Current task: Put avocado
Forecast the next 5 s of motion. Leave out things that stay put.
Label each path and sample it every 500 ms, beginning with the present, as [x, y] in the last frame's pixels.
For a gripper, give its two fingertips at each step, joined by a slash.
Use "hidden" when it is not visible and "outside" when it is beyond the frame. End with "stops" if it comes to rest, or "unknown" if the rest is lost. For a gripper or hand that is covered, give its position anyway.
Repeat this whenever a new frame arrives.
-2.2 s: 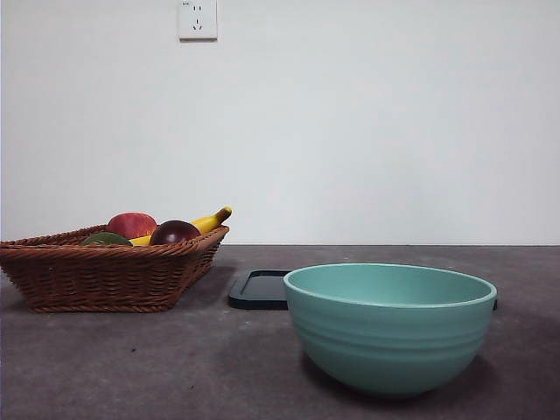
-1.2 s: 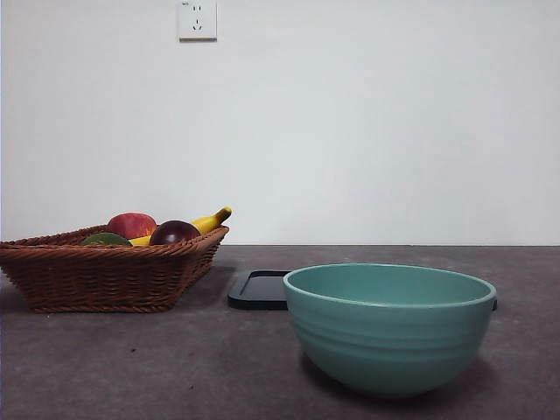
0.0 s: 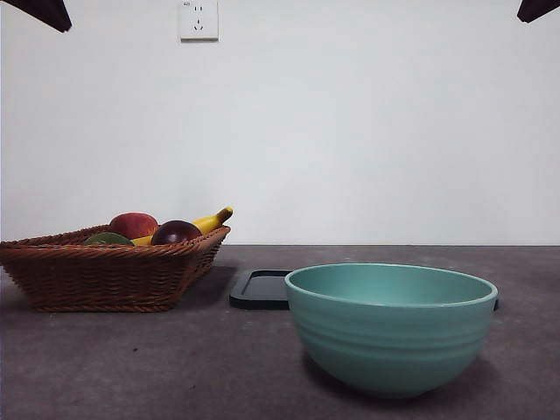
green avocado: [107, 255] [107, 255] [107, 255] [107, 255] [107, 252] [138, 192] [268, 123] [378, 249] [386, 314] [377, 321] [372, 321]
left gripper: [63, 31]/[69, 27] [34, 43]/[108, 23] [37, 84]/[116, 66] [53, 207]/[135, 195] [72, 258]/[145, 249] [113, 201]/[171, 193] [239, 143]/[310, 120] [341, 262]/[433, 263] [351, 314]/[438, 323] [358, 279]/[462, 278] [277, 68]/[361, 55]
right gripper: [520, 18]/[527, 22] [500, 19]/[558, 67] [501, 20]/[558, 74] stops

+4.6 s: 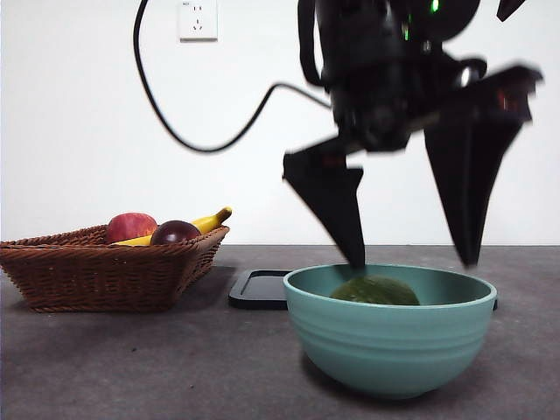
green avocado: [374, 321] [372, 321] [372, 321] [372, 321] [372, 321] [372, 321] [373, 321] [393, 309] [364, 219] [356, 241] [346, 258]
teal bowl: [390, 329] [390, 329] [390, 329] [390, 329] [390, 329] [390, 329] [392, 329] [396, 315] [373, 227] [356, 245] [343, 259]
left gripper: [360, 268]/[470, 265] [255, 15]/[333, 0] outside outside outside outside outside outside outside outside outside
right gripper: [501, 20]/[558, 74] [500, 19]/[558, 73] [499, 18]/[558, 73] [493, 15]/[558, 71] [463, 92]/[548, 152] [440, 219]/[532, 251] [441, 303]/[503, 311] [455, 292]/[476, 292] [426, 198]/[440, 199] [403, 227]/[412, 227] [382, 233]/[402, 234]

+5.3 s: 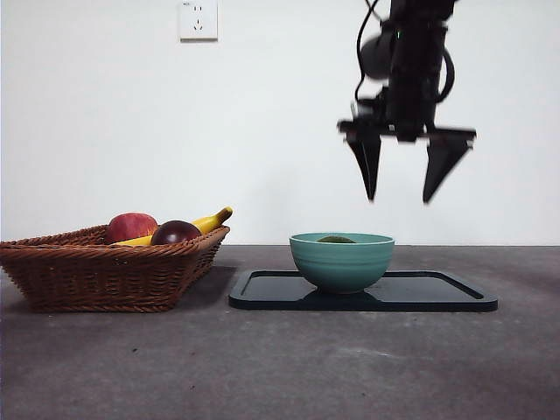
right gripper: [371, 200]/[426, 202] [359, 26]/[434, 19] outside outside outside outside outside outside outside outside outside

